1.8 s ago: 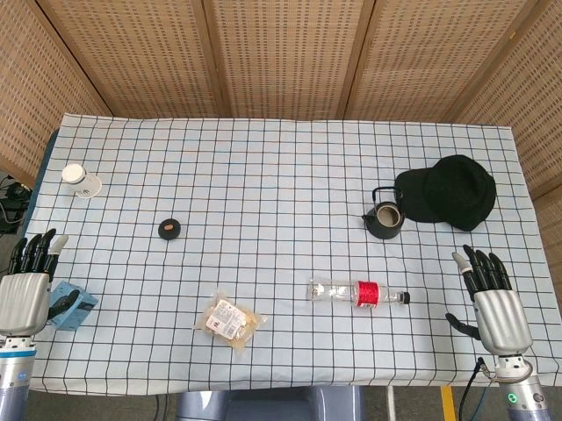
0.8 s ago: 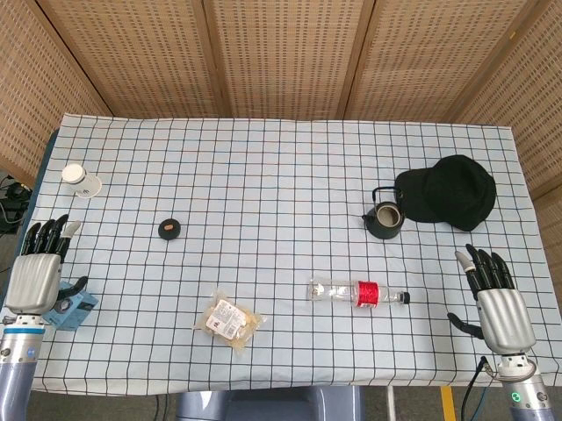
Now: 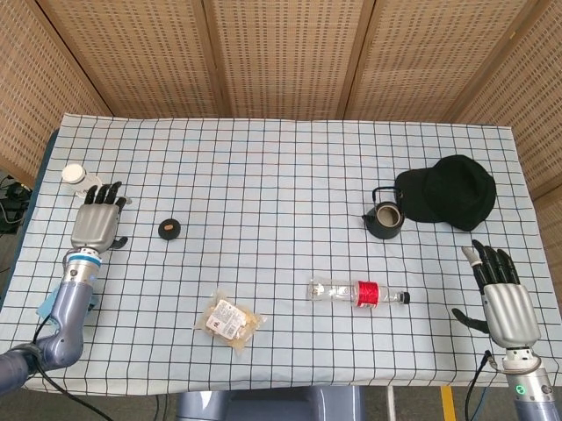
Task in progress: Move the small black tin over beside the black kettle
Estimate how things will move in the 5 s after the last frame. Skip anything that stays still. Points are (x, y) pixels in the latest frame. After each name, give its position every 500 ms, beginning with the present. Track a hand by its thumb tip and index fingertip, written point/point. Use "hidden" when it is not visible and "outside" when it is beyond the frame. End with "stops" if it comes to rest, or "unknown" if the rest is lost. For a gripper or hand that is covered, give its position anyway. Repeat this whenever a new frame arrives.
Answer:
small round black lid with brown knob: (169, 229) (169, 229) (169, 229) (171, 230) (183, 224) (229, 215) (265, 218) (279, 221) stops
left robot hand: (126, 239)/(130, 200) (148, 241)/(152, 203) (163, 243)/(168, 207) (167, 243)/(173, 210) (179, 238)/(185, 203) (224, 229)/(234, 193) (259, 231)/(271, 198) (273, 232)/(287, 192) (261, 231)/(274, 180) (170, 244)/(172, 185) (108, 265)/(99, 205)
right robot hand: (453, 310)/(464, 247) (456, 307)/(468, 245) (458, 305)/(472, 244) (459, 305)/(473, 244) (460, 305)/(475, 243) (459, 305)/(473, 243) (463, 303)/(478, 240) (466, 301)/(483, 239) (463, 302)/(478, 240) (456, 296)/(469, 234) (394, 275)/(389, 216)

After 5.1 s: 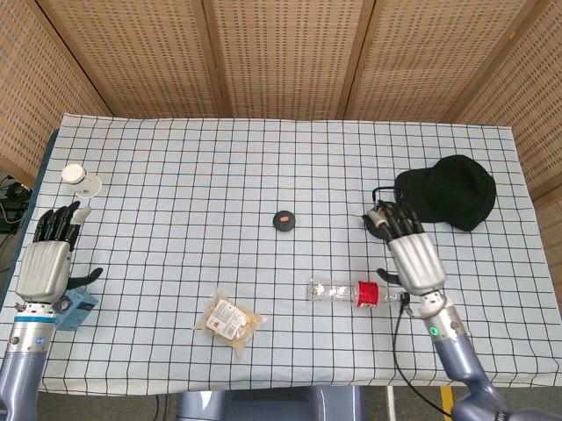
small round black lid with brown knob: (284, 221) (284, 221) (284, 221) (284, 221) (284, 221) (284, 223) (285, 222) (311, 213) (361, 207) (382, 212) (388, 214)
right robot hand: (378, 270)/(370, 212) (308, 251)/(299, 206) (298, 245)/(289, 205) (292, 242)/(280, 203) (290, 240)/(279, 204) (290, 240)/(280, 205) (291, 237)/(280, 203) (317, 229)/(307, 192) (367, 224)/(360, 184) (387, 228)/(383, 189) (393, 229)/(390, 191)

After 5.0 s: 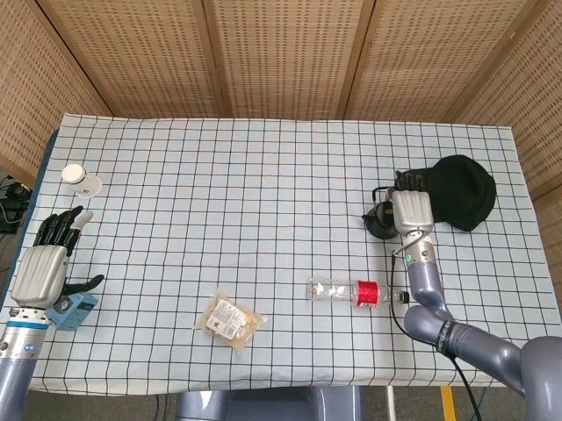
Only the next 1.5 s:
right robot hand: (393, 229)/(390, 191) (393, 230)/(391, 189) (395, 233)/(391, 186) (411, 247)/(411, 190)

